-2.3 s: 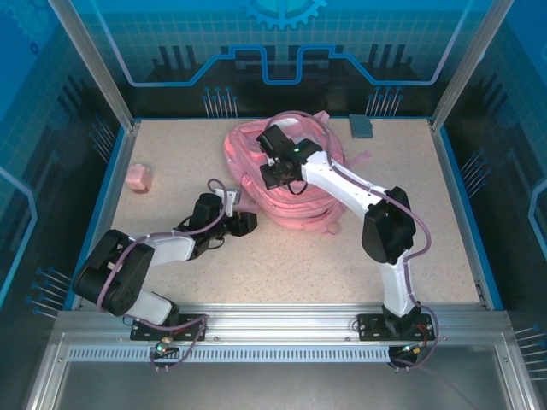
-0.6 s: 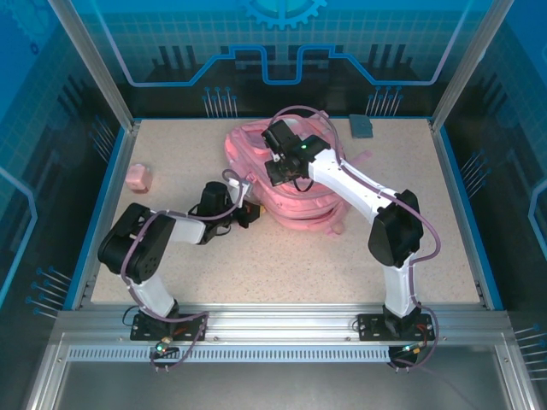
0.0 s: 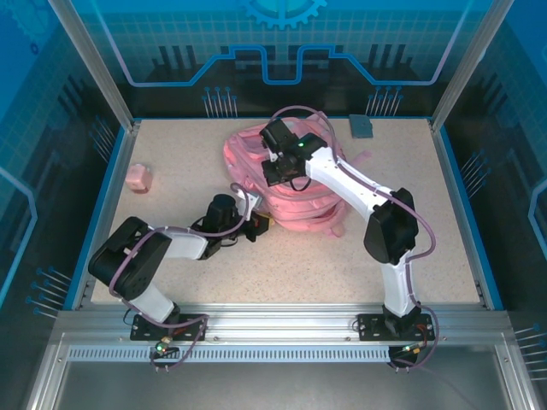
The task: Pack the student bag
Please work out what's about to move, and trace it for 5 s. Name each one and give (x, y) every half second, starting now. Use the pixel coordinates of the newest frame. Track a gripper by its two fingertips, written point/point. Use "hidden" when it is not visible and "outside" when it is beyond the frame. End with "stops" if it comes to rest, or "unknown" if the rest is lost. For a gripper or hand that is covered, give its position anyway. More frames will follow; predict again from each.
robot's left gripper: (271, 220)/(271, 220) (288, 226)/(288, 226) (286, 230)/(290, 232) (261, 220)/(276, 218) (235, 220)/(257, 212) (233, 223)/(255, 212) (240, 228)/(258, 215) (250, 225)/(262, 213) (252, 227)/(258, 218) (247, 224)/(252, 213) (247, 219)/(252, 210)
robot's right gripper: (274, 176)/(275, 176) (268, 177)/(269, 177) (285, 179)/(301, 178) (297, 212)/(314, 207) (284, 241)/(298, 237) (280, 237)/(291, 235) (284, 230)/(290, 229) (285, 227)/(285, 226) (273, 225)/(274, 225) (265, 224)/(265, 223) (262, 229)/(262, 229)

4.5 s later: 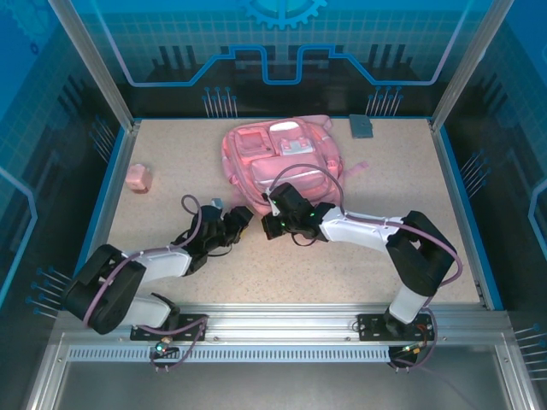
pink backpack: (283, 169) (282, 173) (282, 173) (281, 174) (280, 174) (276, 173) (267, 171) (262, 173) (262, 176) (259, 178) (255, 181)
robot's left gripper: (246, 224)/(252, 213) (247, 219)/(252, 210) (253, 211)/(253, 210) (253, 210)/(253, 210) (248, 211)/(249, 211) (223, 209)/(223, 209) (205, 221)/(216, 210) (221, 218)/(228, 206) (230, 214)/(230, 214) (225, 215)/(225, 214) (219, 219)/(219, 218)
robot's right gripper: (265, 224)/(265, 224) (261, 229)/(262, 229) (263, 230)/(263, 230) (280, 225)/(281, 225) (306, 223)/(307, 223) (314, 216)/(314, 216) (255, 220)/(256, 220) (242, 228)/(243, 228) (249, 228)/(250, 228) (287, 223)/(287, 223) (310, 208)/(310, 208)

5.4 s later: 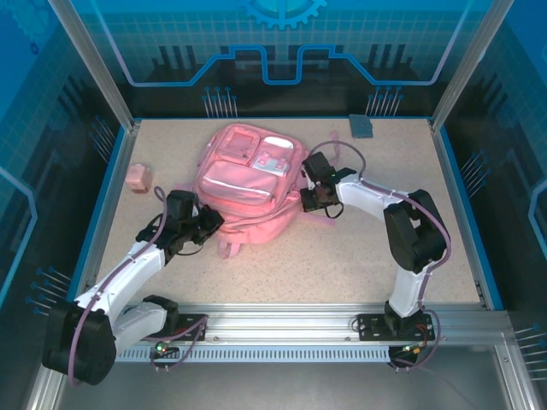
robot's left gripper: (220, 221)/(221, 220) (213, 202)/(232, 195) (247, 195)/(268, 207) (256, 196)/(271, 210) (261, 199)/(264, 202) (262, 191)/(265, 193) (265, 190)/(268, 192) stops
robot's right gripper: (311, 202)/(311, 202) (311, 186)/(335, 182) (320, 191)/(346, 189) (321, 193)/(346, 194) (317, 194)/(340, 195) (293, 184)/(309, 184) (283, 185)/(297, 187) (287, 184)/(297, 186) (292, 183)/(297, 184) stops

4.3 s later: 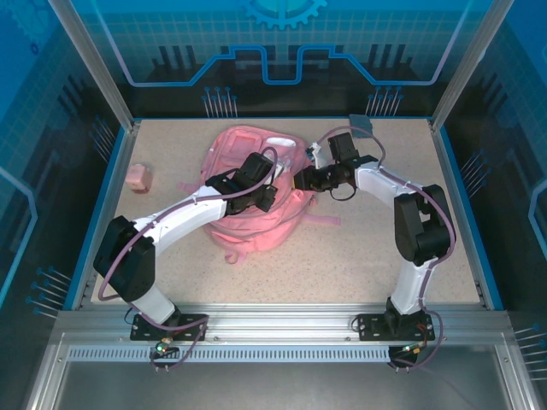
pink backpack: (256, 187) (258, 187) (260, 188) (262, 188) (264, 189) (264, 189) (264, 189) (264, 189) (264, 189) (265, 188) (271, 186)
robot's left gripper: (266, 191)/(269, 193) (267, 191)/(270, 193) (268, 192)/(271, 194) (275, 194)/(278, 195) (277, 194)/(280, 195) (277, 191)/(280, 193) (276, 192)/(279, 193) (276, 190)/(279, 191) (276, 190)/(279, 192) (277, 190)/(279, 192) (268, 181)/(285, 188)
robot's right gripper: (292, 185)/(298, 186) (291, 181)/(297, 182) (295, 185)/(297, 186) (292, 202)/(293, 202) (296, 210)/(301, 210) (297, 209)/(310, 205) (289, 209)/(303, 201) (291, 215)/(298, 210) (290, 215)/(299, 209) (293, 213)/(293, 213) (313, 202)/(313, 202)

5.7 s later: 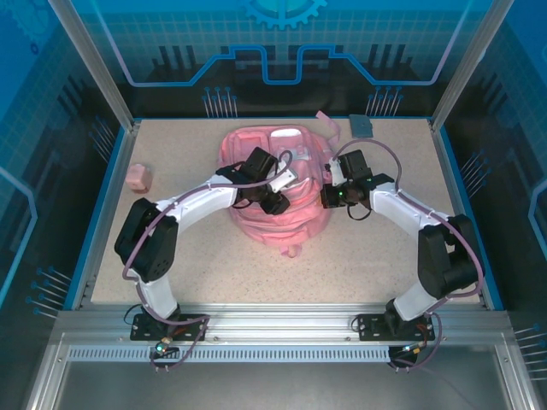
pink backpack: (277, 184) (277, 183) (280, 183) (280, 181) (279, 184) (277, 187) (274, 186) (273, 185) (273, 185) (280, 184) (289, 184)
robot's left gripper: (276, 195)/(285, 205) (282, 194)/(283, 195) (285, 191)/(285, 192) (286, 186)/(287, 187) (280, 193)/(281, 194) (279, 196)/(281, 197) (262, 195)/(276, 200) (266, 222)/(279, 224) (272, 220)/(278, 220) (272, 218)/(272, 218) (254, 218)/(254, 218)
robot's right gripper: (324, 198)/(324, 198) (320, 202)/(320, 202) (295, 214)/(295, 214) (292, 220)/(301, 219) (301, 182)/(315, 190) (297, 182)/(305, 189) (298, 185)/(299, 186) (297, 184)/(298, 185) (297, 183)/(298, 183) (297, 183)/(298, 184) (321, 187)/(322, 187)

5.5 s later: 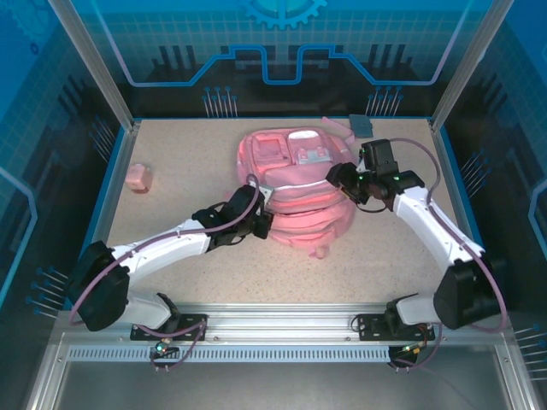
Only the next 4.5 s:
robot's left gripper: (268, 218)/(269, 218) (298, 225)/(298, 225) (300, 226)/(300, 226) (290, 222)/(290, 222) (271, 210)/(272, 210) (287, 227)/(297, 233) (293, 230)/(303, 236) (298, 228)/(298, 228) (274, 211)/(274, 211) (241, 193)/(243, 193)
robot's right gripper: (329, 179)/(341, 189) (323, 202)/(334, 211) (322, 213)/(330, 220) (330, 212)/(333, 214) (334, 211)/(335, 212) (333, 211)/(334, 212) (333, 211)/(334, 212) (334, 211)/(334, 212) (332, 211)/(333, 211) (288, 209)/(290, 210)

